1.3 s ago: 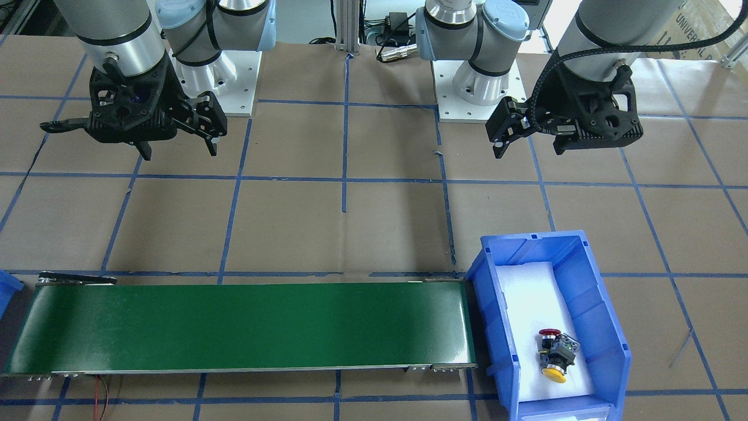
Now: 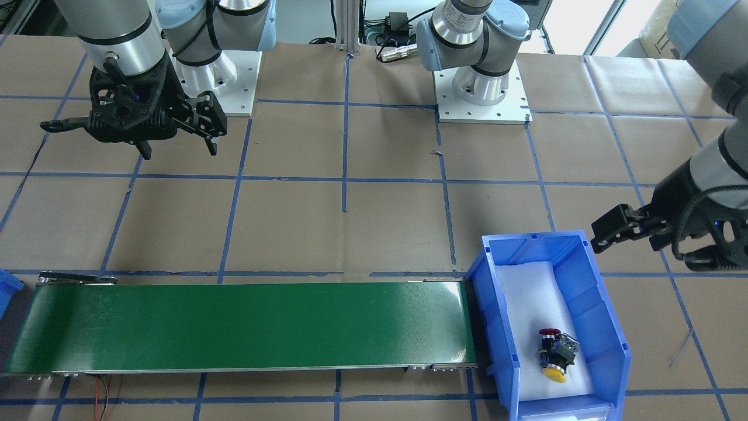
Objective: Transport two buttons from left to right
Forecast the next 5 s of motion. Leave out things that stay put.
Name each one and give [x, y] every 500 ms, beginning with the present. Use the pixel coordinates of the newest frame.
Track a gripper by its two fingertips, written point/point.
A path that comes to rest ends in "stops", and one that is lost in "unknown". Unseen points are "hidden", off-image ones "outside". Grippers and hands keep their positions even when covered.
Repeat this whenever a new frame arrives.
yellow-capped push button: [560, 358] [560, 358] [560, 358] [560, 358] [560, 358] [560, 358] [560, 358] [560, 358] [560, 357] [561, 356] [539, 326]
robot's left gripper: [648, 244]/[594, 246] [623, 311]/[571, 310] [613, 338]/[561, 333] [602, 352]/[551, 341] [592, 367]/[542, 352] [580, 369]/[531, 352] [574, 365]/[527, 348] [570, 366]/[525, 350] [558, 365]/[536, 357] [567, 363]/[546, 355] [577, 327]/[554, 321]

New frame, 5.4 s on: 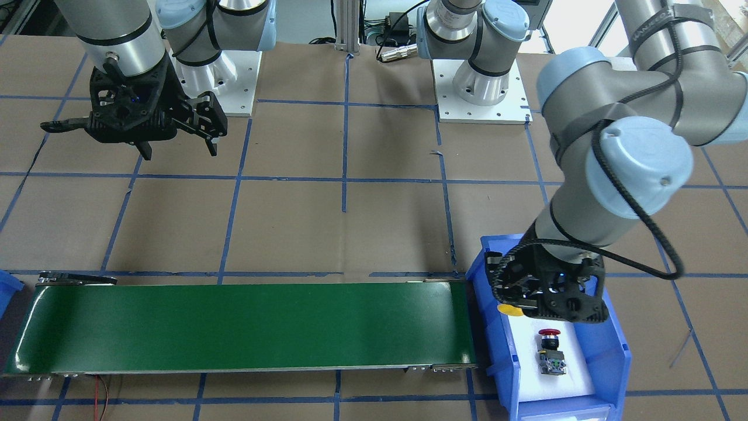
yellow-capped push button: [514, 292] [456, 302] [421, 313] [405, 324] [399, 324] [393, 324] [387, 324] [380, 324] [374, 325] [367, 325] [359, 325]
robot's left gripper: [523, 293]/[499, 290] [460, 295]/[438, 294] [435, 316]/[413, 315] [429, 324]/[400, 323] [475, 328]/[422, 327] [582, 333]/[530, 336] [593, 346]/[544, 347] [571, 360]/[536, 359] [565, 365]/[531, 362] stops

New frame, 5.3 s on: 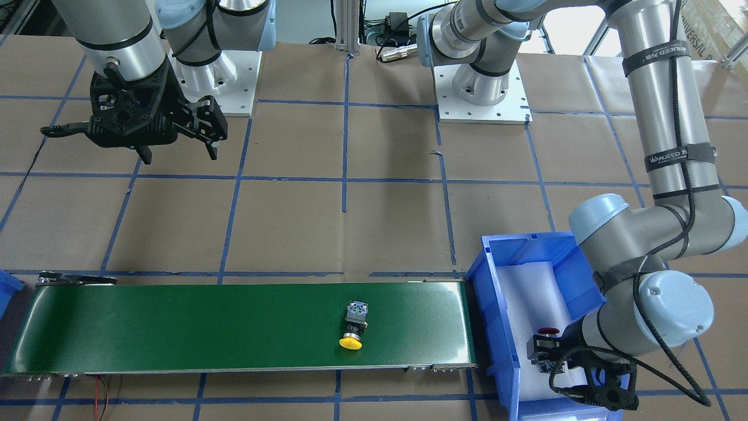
yellow-capped push button: [354, 325] [348, 326] [340, 326] [333, 326] [325, 326] [318, 326] [311, 326] [304, 326] [297, 326] [291, 327] [284, 327]
red-capped push button: [550, 351] [550, 351] [549, 348] [545, 339] [534, 307] [523, 274] [491, 286] [450, 318] [425, 334] [418, 334] [411, 334]
robot's left gripper: [566, 364]/[532, 360] [564, 363]/[531, 359] [562, 362]/[531, 358] [557, 356]/[537, 354] [571, 319]/[549, 318] [546, 272]/[522, 273] [487, 295]/[464, 297] [449, 330]/[427, 332] [447, 334]/[413, 336] [500, 295]/[445, 299] [568, 209]/[510, 211]
robot's right gripper: [213, 158]/[154, 162] [216, 157]/[156, 161] [220, 157]/[161, 161] [221, 157]/[162, 162] [226, 180]/[169, 182] [230, 213]/[174, 210] [248, 240]/[193, 235] [277, 263]/[225, 255] [296, 292]/[246, 283] [300, 313]/[250, 302] [301, 318]/[254, 307]

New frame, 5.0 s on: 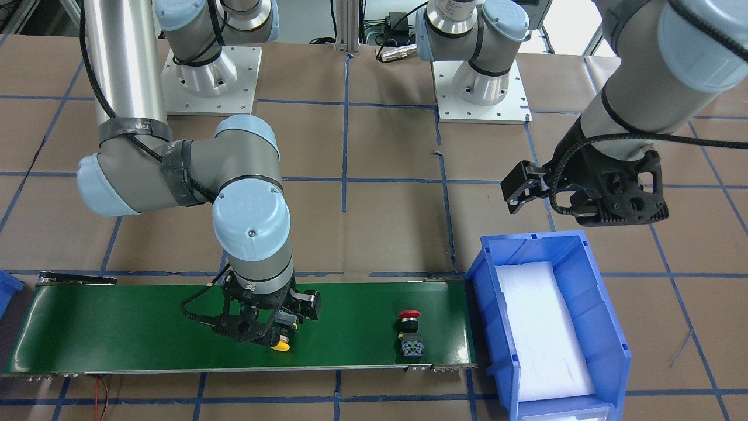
yellow-capped push button: [284, 327] [279, 328] [274, 330] [198, 317] [102, 300] [30, 288] hidden hidden hidden hidden hidden
red-capped push button: [410, 334] [403, 334] [397, 334] [390, 334] [383, 334] [377, 334] [371, 334] [364, 334] [357, 334] [350, 335] [343, 335]
robot's left gripper: [569, 207]/[511, 209] [572, 182]/[515, 184] [570, 182]/[513, 182] [573, 178]/[515, 178] [573, 184]/[515, 184] [578, 178]/[518, 177] [576, 182]/[516, 181] stops
robot's right gripper: [302, 318]/[254, 306] [305, 319]/[260, 309] [292, 319]/[265, 315] [265, 320]/[243, 319] [163, 297]/[138, 299] [14, 257]/outside outside outside outside outside outside

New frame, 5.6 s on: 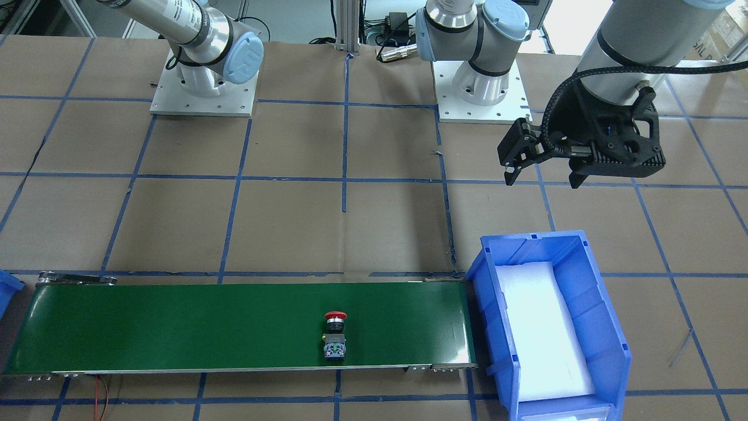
red-capped push button: [335, 336] [328, 336] [321, 336] [314, 336] [307, 336] [301, 336] [293, 336] [285, 337] [278, 337] [271, 337] [264, 337]
robot's right gripper: outside outside outside outside outside outside [32, 309]/outside [150, 324]/[112, 333] [222, 344]/[183, 345] [255, 359]/[214, 357] [265, 355]/[225, 353]

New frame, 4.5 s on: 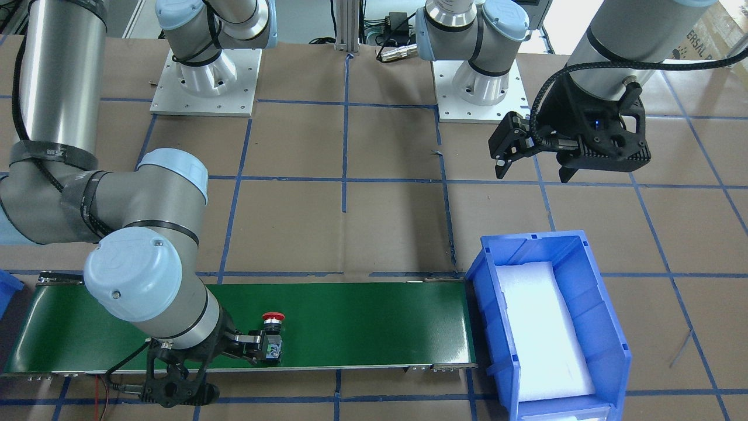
red-capped push button: [271, 337] [265, 337] [260, 337] [245, 338] [230, 340] hidden hidden hidden hidden hidden hidden
robot's left gripper: [558, 179]/[500, 175] [557, 179]/[499, 174] [554, 174]/[497, 170] [551, 166]/[495, 161] stops
robot's right gripper: [254, 358]/[214, 356] [264, 356]/[224, 354] [273, 350]/[235, 348] [268, 353]/[236, 352] [209, 361]/[185, 363] [69, 341]/[42, 346] outside outside outside outside outside

